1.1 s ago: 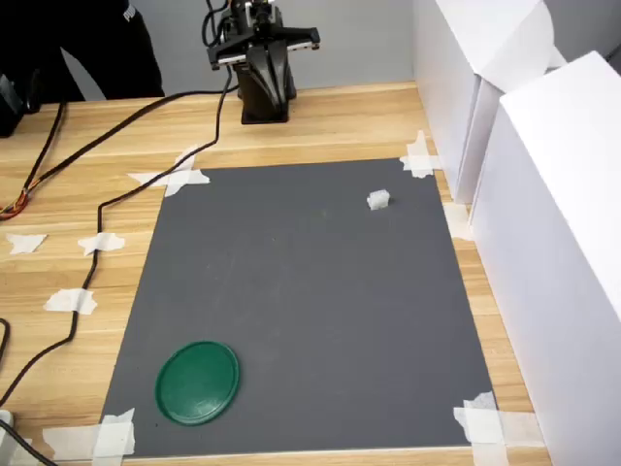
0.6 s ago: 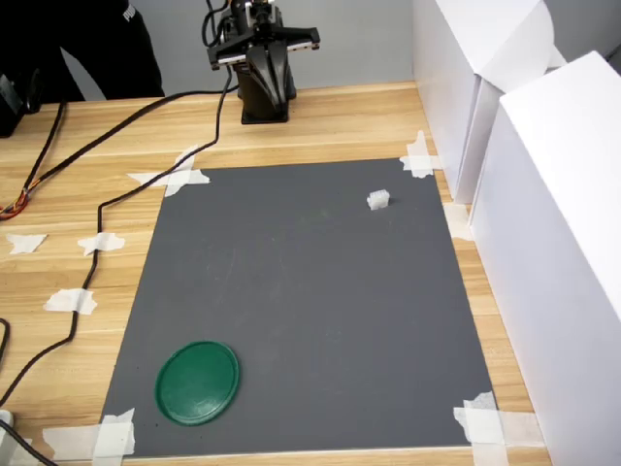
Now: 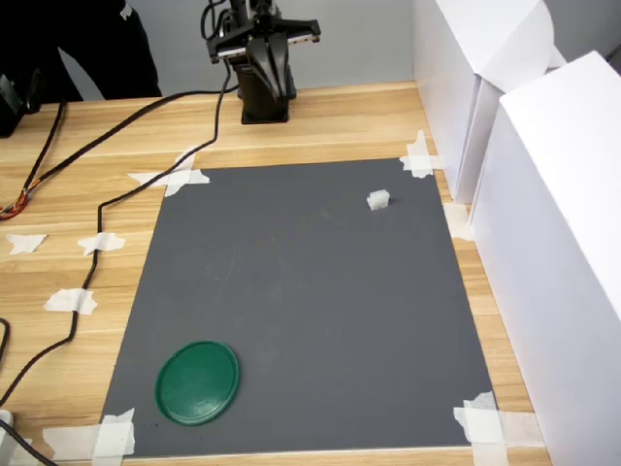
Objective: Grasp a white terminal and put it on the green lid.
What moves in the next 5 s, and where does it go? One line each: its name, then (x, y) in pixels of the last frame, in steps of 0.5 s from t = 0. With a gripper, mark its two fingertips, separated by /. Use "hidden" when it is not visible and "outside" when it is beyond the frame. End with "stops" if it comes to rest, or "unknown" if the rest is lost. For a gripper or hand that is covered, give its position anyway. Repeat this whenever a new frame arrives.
gripper: (284, 103)/(284, 103) (292, 82)/(292, 82) (323, 56)/(322, 57) (335, 69)/(317, 101) (364, 93)/(361, 122) (375, 132)/(372, 166) (377, 157)/(379, 193) (376, 169)/(380, 207) (376, 177)/(378, 211) (378, 186)/(379, 206) (379, 194)/(380, 204)

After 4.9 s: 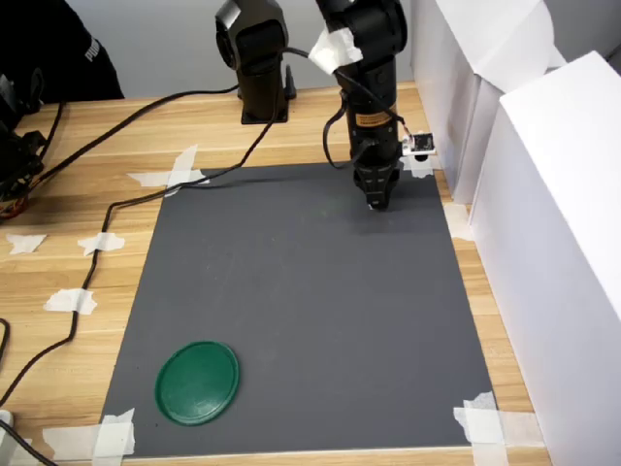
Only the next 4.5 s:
white terminal: (378, 200) (364, 203) (332, 211) (223, 283) (188, 355) (192, 366) (193, 371) stops
gripper: (379, 192)/(379, 204) (376, 190)/(376, 196) (332, 206)/(328, 213) (228, 278)/(219, 284) (194, 348)/(185, 354) (199, 365)/(190, 371) (215, 355)/(170, 386) (202, 294)/(153, 314) (196, 176)/(196, 176) (233, 111)/(233, 111)

